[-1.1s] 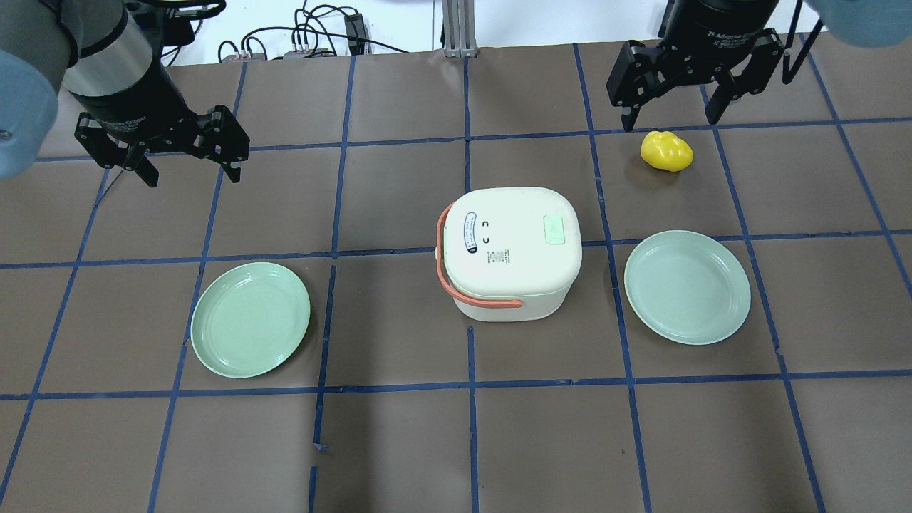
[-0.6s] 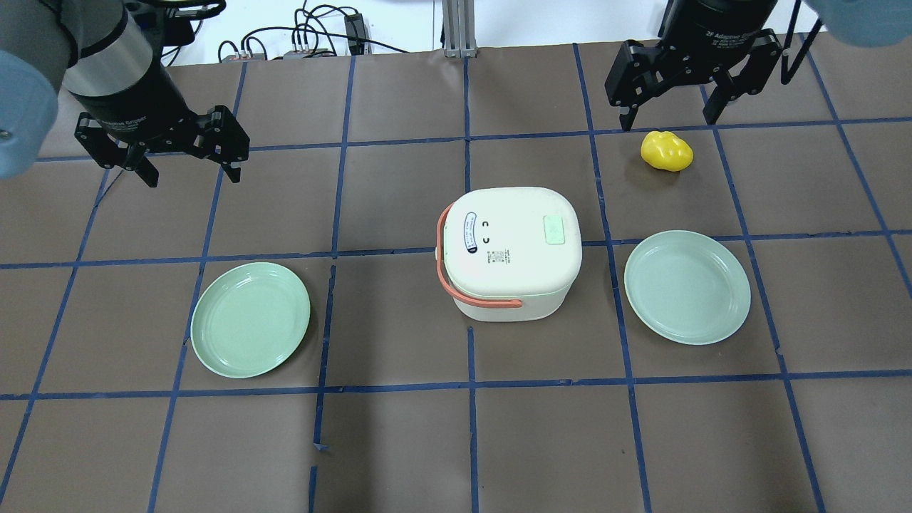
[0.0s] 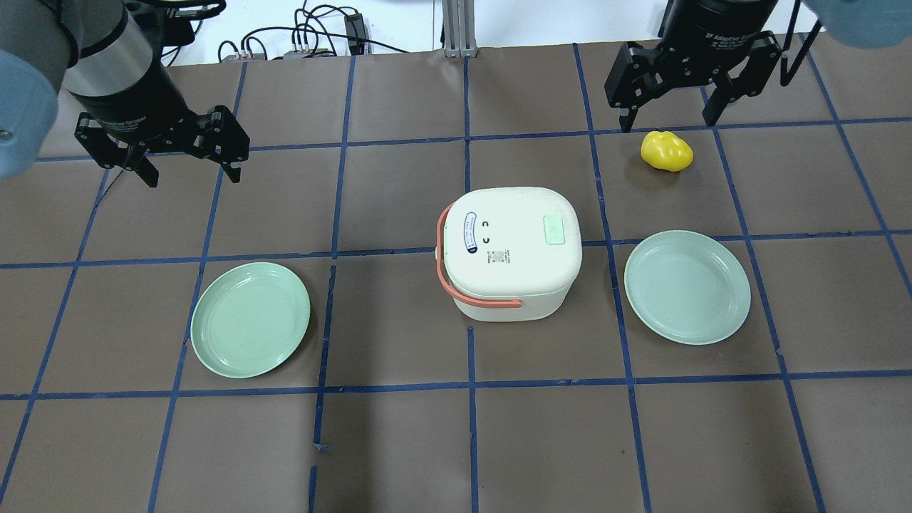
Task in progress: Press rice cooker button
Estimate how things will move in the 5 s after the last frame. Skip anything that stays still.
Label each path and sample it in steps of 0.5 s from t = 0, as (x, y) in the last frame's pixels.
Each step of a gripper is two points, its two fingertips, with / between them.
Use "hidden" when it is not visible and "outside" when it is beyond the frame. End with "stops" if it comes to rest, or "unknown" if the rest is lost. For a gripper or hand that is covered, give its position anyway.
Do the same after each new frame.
robot's right gripper: (628, 125)/(705, 119) (626, 126)/(704, 120) (627, 126)/(703, 121) (617, 137)/(654, 138) (584, 171)/(584, 171) (575, 199)/(575, 199) (564, 211)/(564, 211) (560, 216)/(560, 216) (559, 219)/(559, 219) (557, 221)/(558, 221) (557, 213)/(557, 213)

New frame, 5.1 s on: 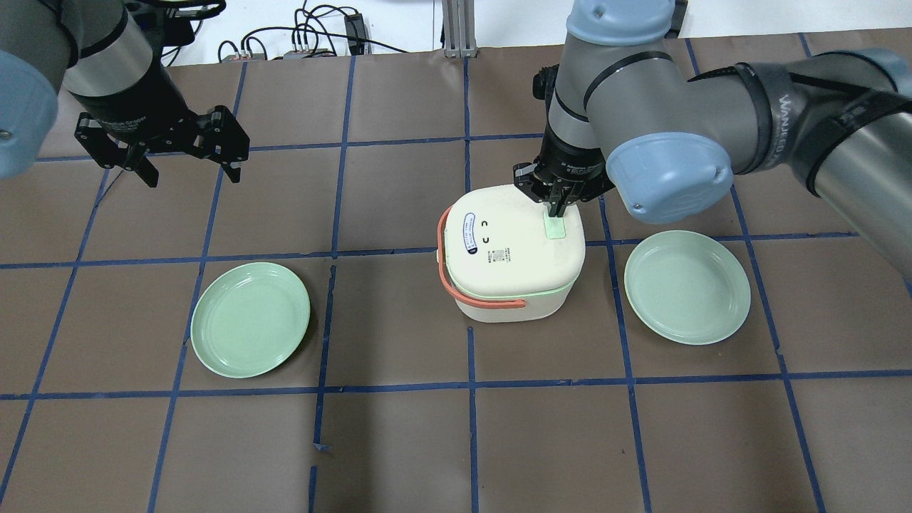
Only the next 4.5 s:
white rice cooker lid: (514, 239) (504, 230) (452, 208) stops
robot's right gripper: (556, 210)/(558, 210) (546, 167)/(591, 167) (599, 118)/(665, 119) (616, 105)/(694, 108) stops

